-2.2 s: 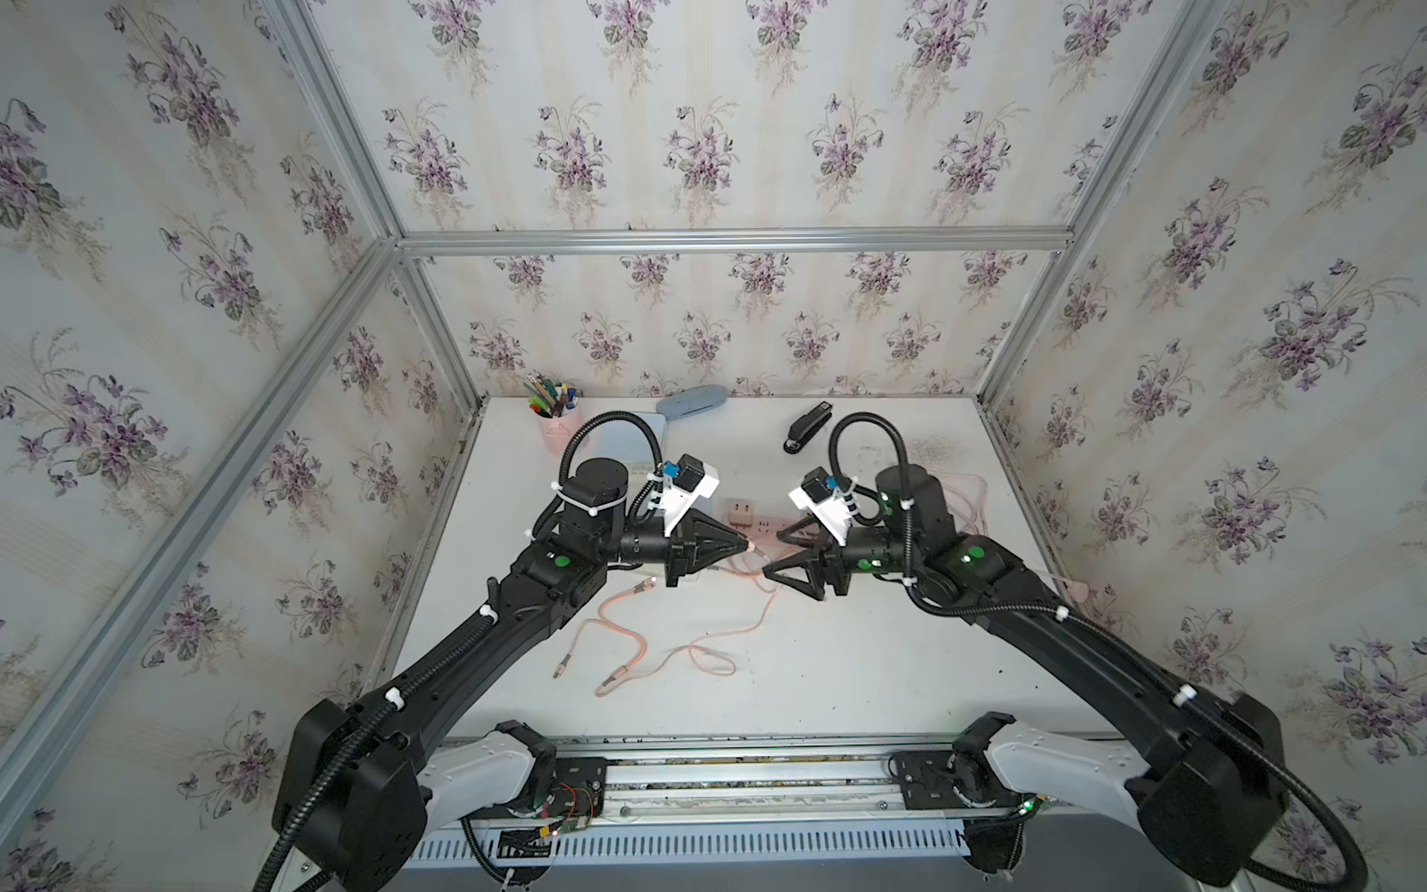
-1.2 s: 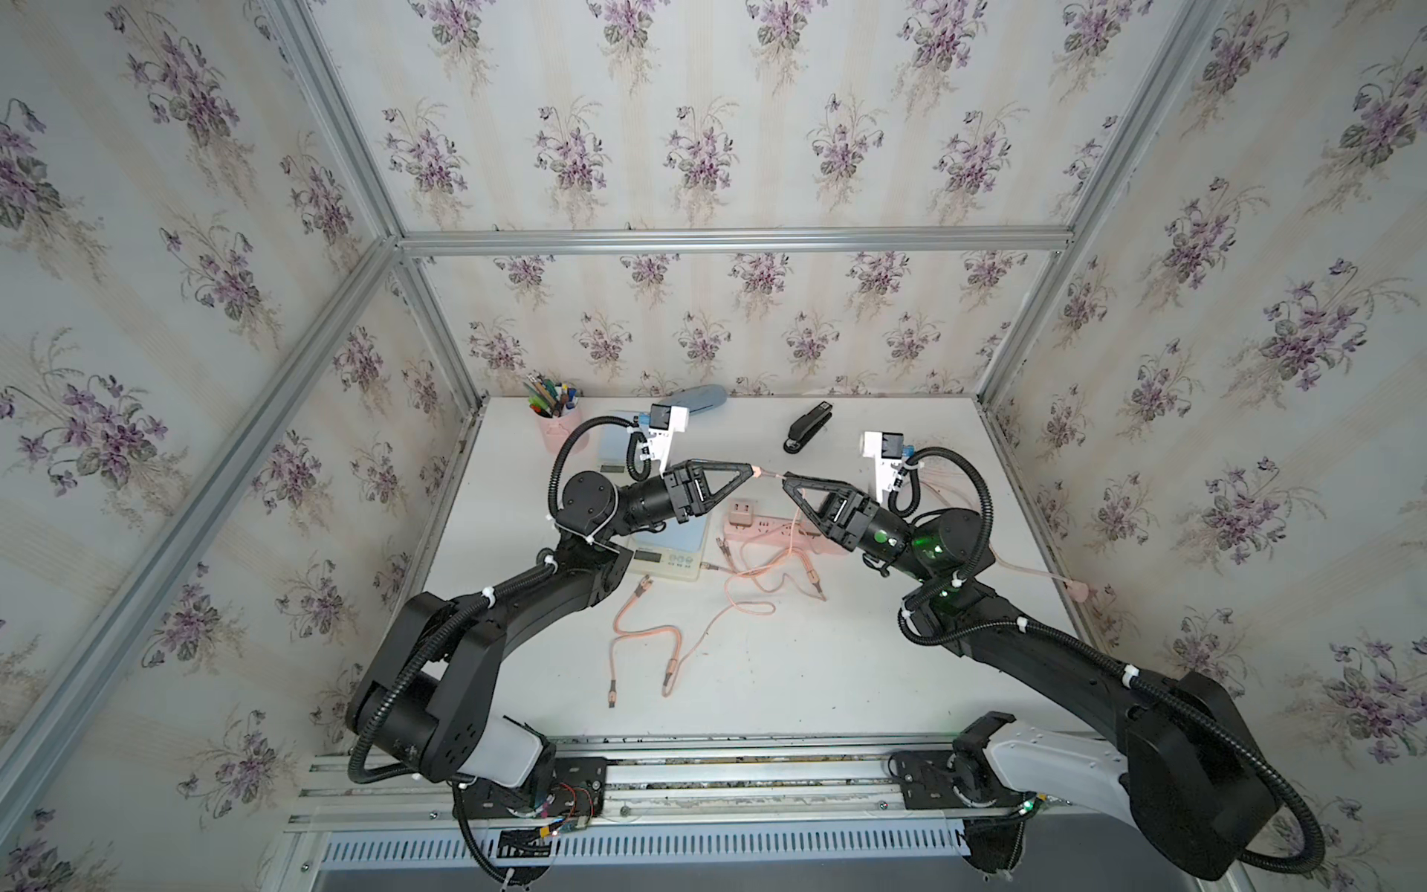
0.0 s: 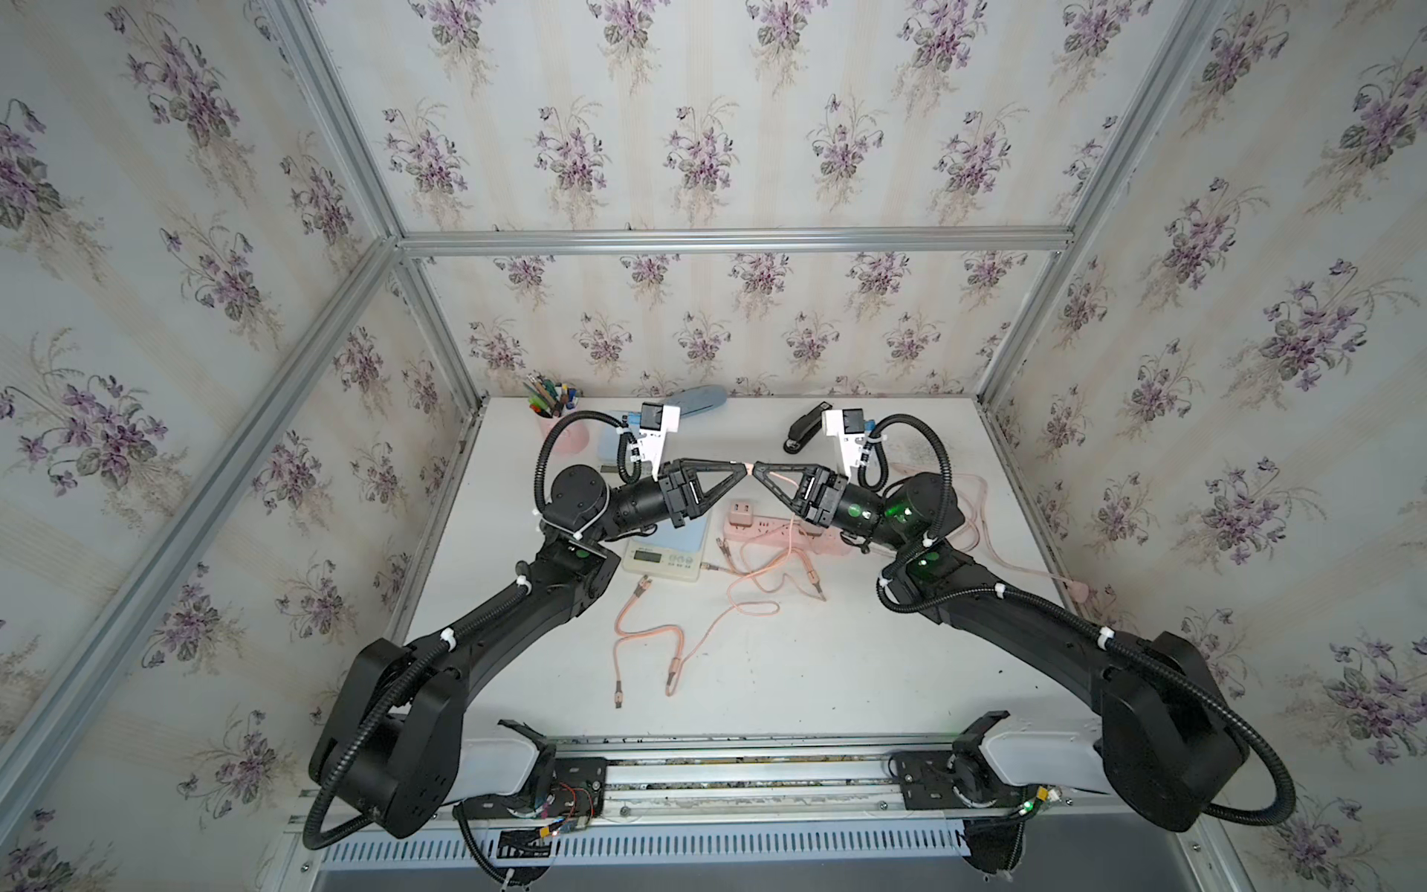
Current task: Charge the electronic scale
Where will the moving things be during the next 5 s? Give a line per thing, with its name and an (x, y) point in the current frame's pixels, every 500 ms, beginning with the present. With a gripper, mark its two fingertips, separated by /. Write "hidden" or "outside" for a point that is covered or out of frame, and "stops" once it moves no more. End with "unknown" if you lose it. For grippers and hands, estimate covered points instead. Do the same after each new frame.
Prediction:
small pink charger plug: (749, 468) (767, 457) (758, 484) hidden (774, 526) stops
pink power strip: (789, 531) (789, 531) (791, 532) (802, 537) (816, 546) stops
robot's left gripper: (743, 469)/(744, 471) (689, 472)/(713, 475) (714, 498)/(726, 497) (742, 506)/(752, 504) (756, 524)/(769, 523) (743, 519)/(757, 516) (749, 525)/(762, 522) stops
robot's right gripper: (758, 467)/(757, 466) (777, 459)/(779, 460) (761, 490)/(763, 490) (777, 502)/(778, 502) (781, 509)/(783, 509) (787, 516)/(790, 516) stops

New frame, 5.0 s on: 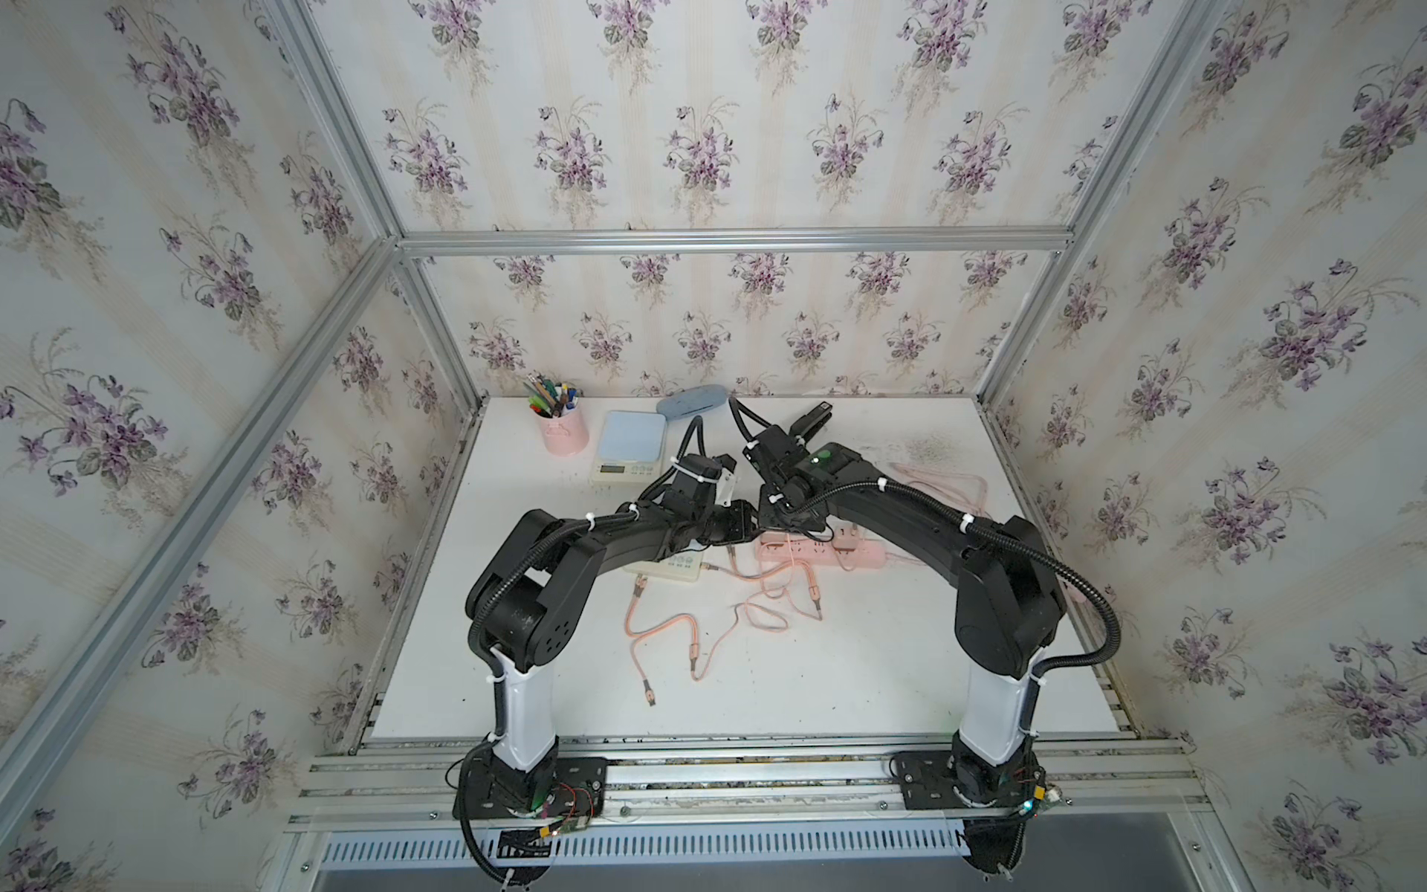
robot's left gripper: (754, 528)/(767, 526) (756, 528)/(768, 526) (755, 524)/(767, 523) (751, 516)/(771, 517) (757, 513)/(769, 533) (791, 525)/(793, 549) (795, 536)/(795, 539) (786, 520)/(788, 524) (776, 503)/(779, 507) (772, 507)/(775, 511) (754, 488)/(773, 520)
robot's right gripper: (787, 522)/(789, 522) (784, 526)/(787, 526) (783, 522)/(785, 523) (783, 498)/(785, 498) (812, 501)/(814, 500) (803, 527)/(804, 526) (796, 528)/(797, 527) (814, 480)/(835, 484) (785, 492)/(801, 507) (779, 496)/(780, 497) (797, 479)/(798, 479)

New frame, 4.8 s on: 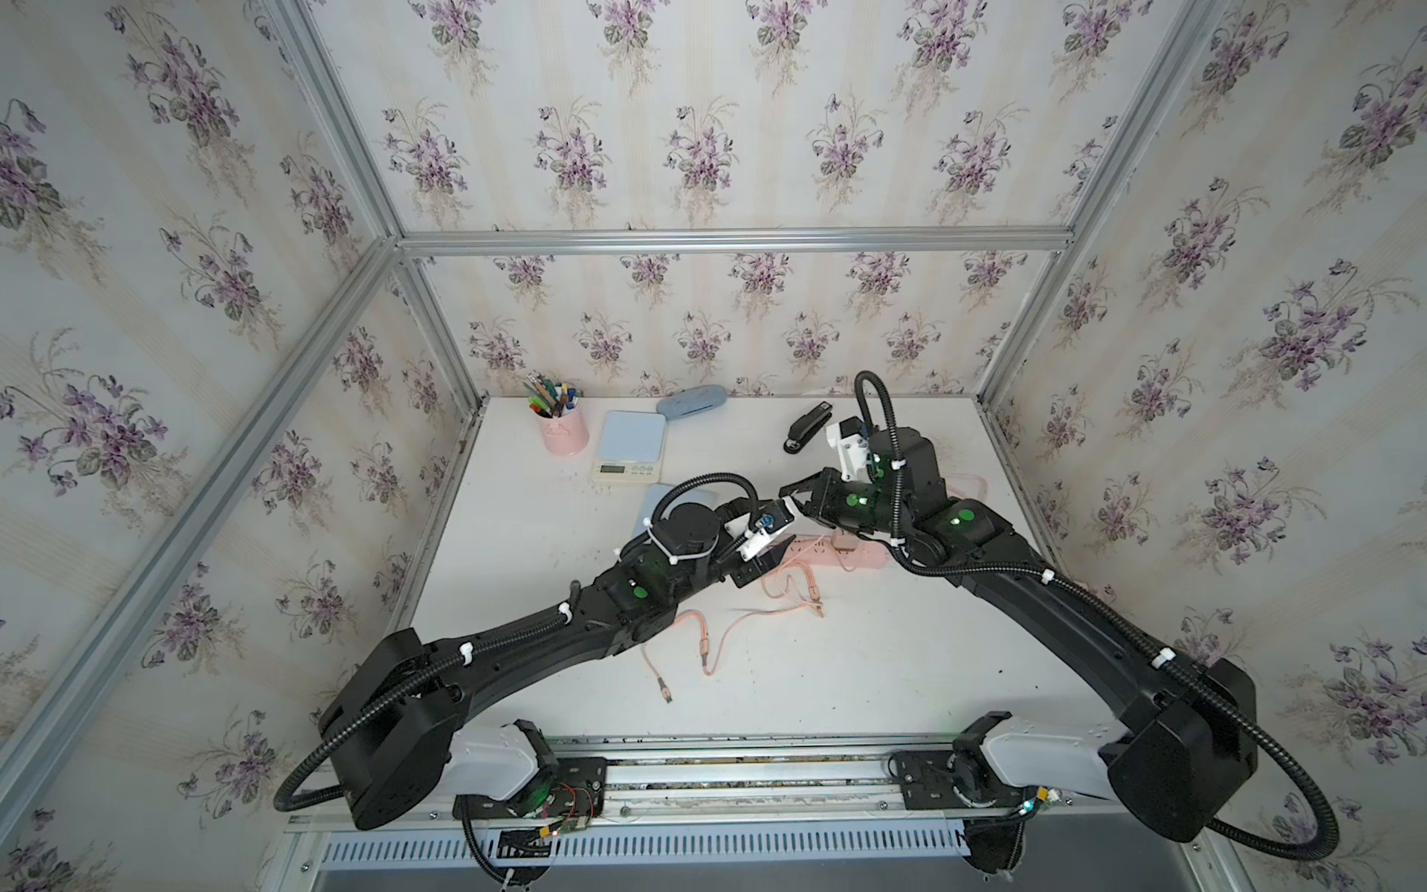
robot's left gripper: (769, 500)/(789, 533) (774, 515)/(781, 542) (785, 527)/(786, 530) (779, 521)/(780, 525) (791, 533)/(791, 537) (794, 537)/(794, 540) (791, 534)/(792, 541) (736, 484)/(755, 497) (737, 507)/(759, 511) (743, 512)/(763, 513) (748, 518)/(766, 518)
robot's right gripper: (784, 491)/(786, 492) (787, 501)/(788, 500) (784, 505)/(785, 505) (781, 512)/(792, 510) (785, 515)/(788, 513) (788, 525)/(793, 521) (790, 524)/(791, 523) (806, 512)/(809, 513) (789, 517)/(791, 518) stops

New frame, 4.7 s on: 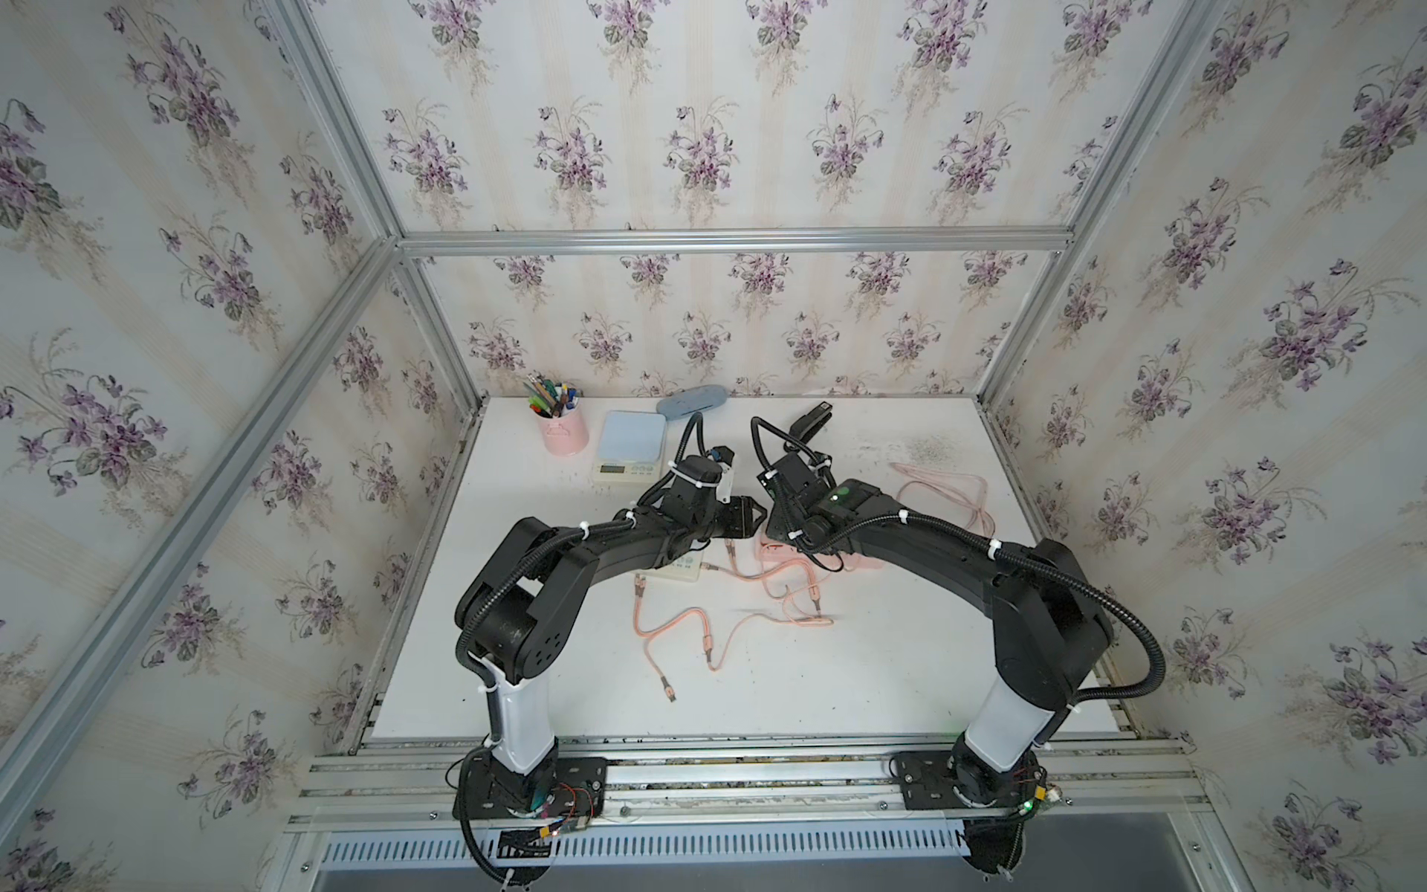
robot's right gripper: (792, 526)/(794, 526) (790, 516)/(793, 517) (784, 513)/(786, 514) (785, 518)/(787, 518) (785, 522)/(787, 522) (782, 523)/(784, 523) (784, 525)/(787, 526) (782, 521)/(784, 521) (781, 527)/(784, 527) (782, 537)/(784, 537) (761, 523)/(784, 523)

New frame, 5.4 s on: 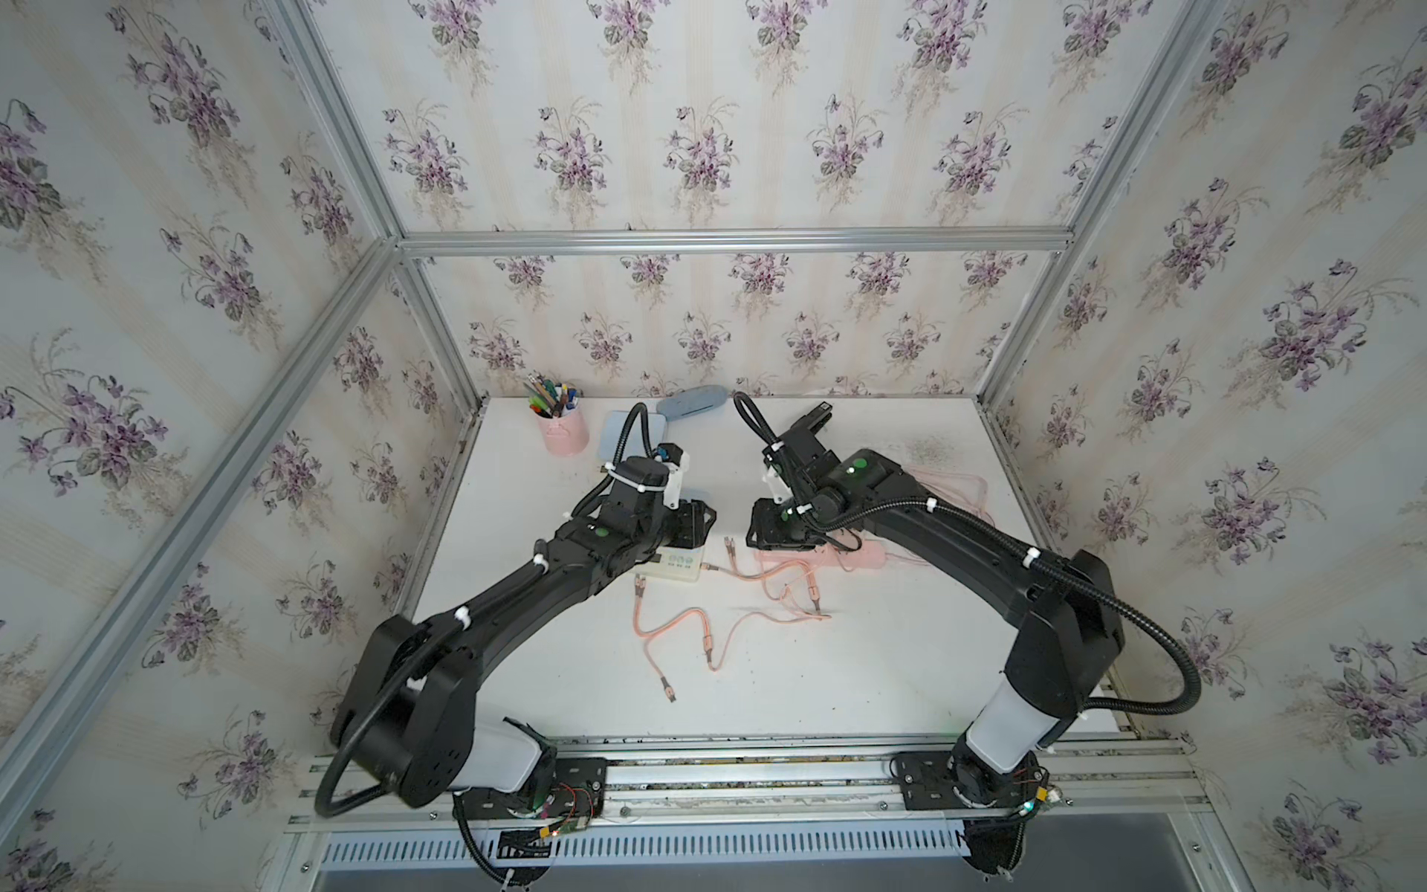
pink multi-head charging cable: (711, 631) (711, 631) (711, 631) (716, 624) (731, 612) (742, 600) (749, 587) (758, 571) (760, 560) (755, 562) (746, 572)
robot's left gripper: (689, 514)/(714, 516) (620, 628)/(643, 626) (635, 658)/(655, 657) (659, 627)/(660, 628) (700, 575)/(701, 577) (725, 579)/(726, 581) (712, 566)/(716, 574) (698, 554)/(716, 578) (713, 542)/(720, 549) (718, 538)/(720, 540) (693, 531)/(695, 532)
robot's right gripper: (749, 542)/(772, 542) (712, 568)/(732, 562) (713, 592)/(733, 584) (750, 540)/(773, 533) (757, 539)/(774, 512) (734, 582)/(741, 549) (735, 562)/(736, 559) (754, 538)/(755, 537) (765, 524)/(766, 523) (768, 528)/(770, 527) (765, 547)/(786, 515)

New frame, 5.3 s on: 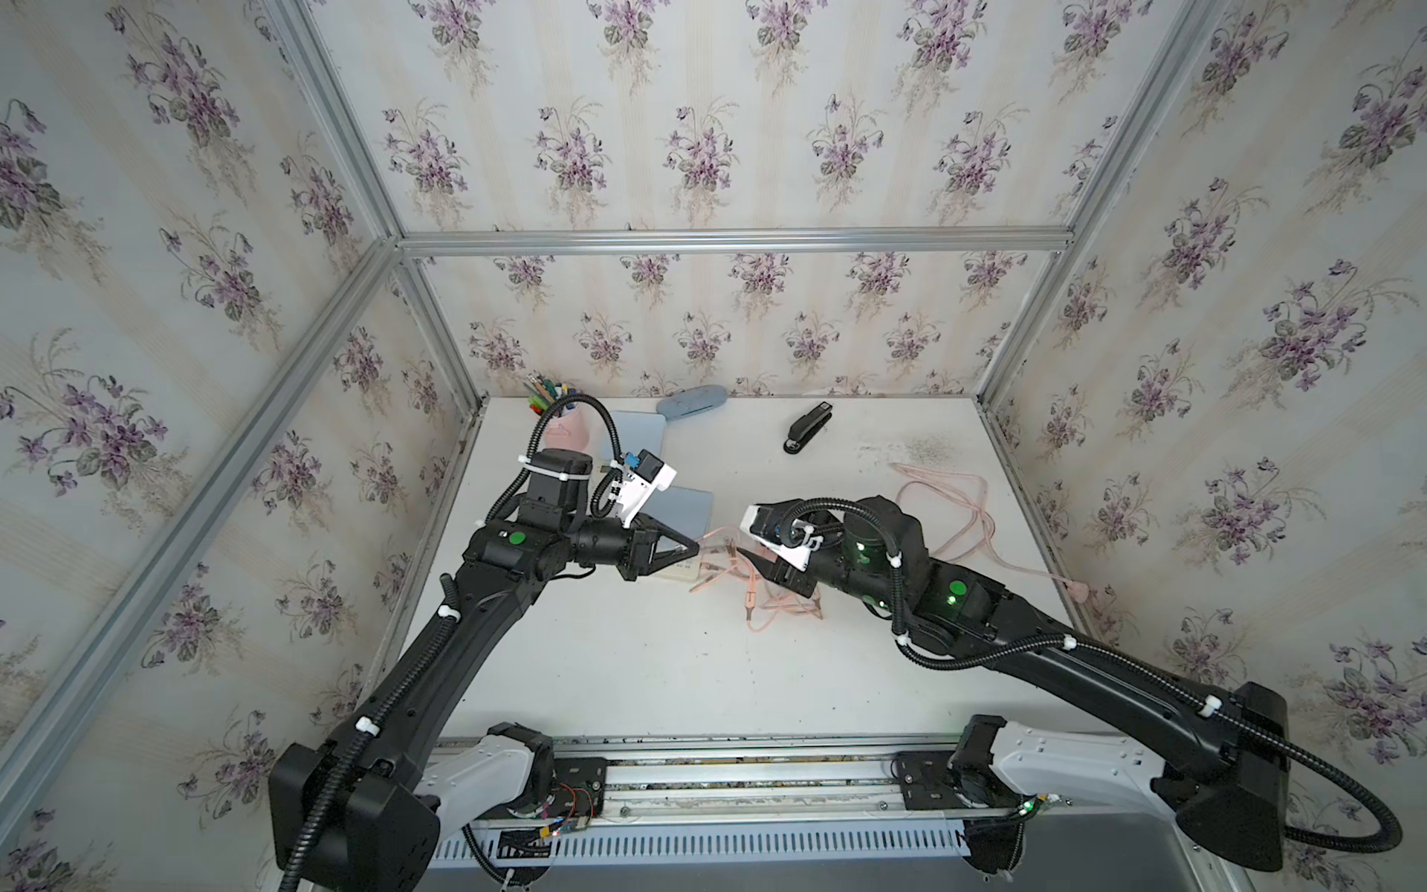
robot's left gripper: (694, 546)/(696, 547) (695, 552)/(697, 553) (679, 542)/(693, 554) (678, 538)/(688, 543) (688, 534)/(690, 534) (689, 536)/(691, 536) (692, 534)/(694, 534) (668, 513)/(683, 512) (610, 441)/(641, 438) (602, 443)/(632, 440) (603, 455)/(631, 448)
robot's right gripper: (740, 547)/(758, 507) (707, 544)/(712, 513) (699, 538)/(700, 534) (707, 545)/(708, 542) (702, 546)/(703, 543) (694, 543)/(696, 536) (692, 543)/(697, 528) (693, 511)/(694, 509) (685, 453)/(687, 451) (687, 481)/(689, 480) (681, 483)/(682, 481)

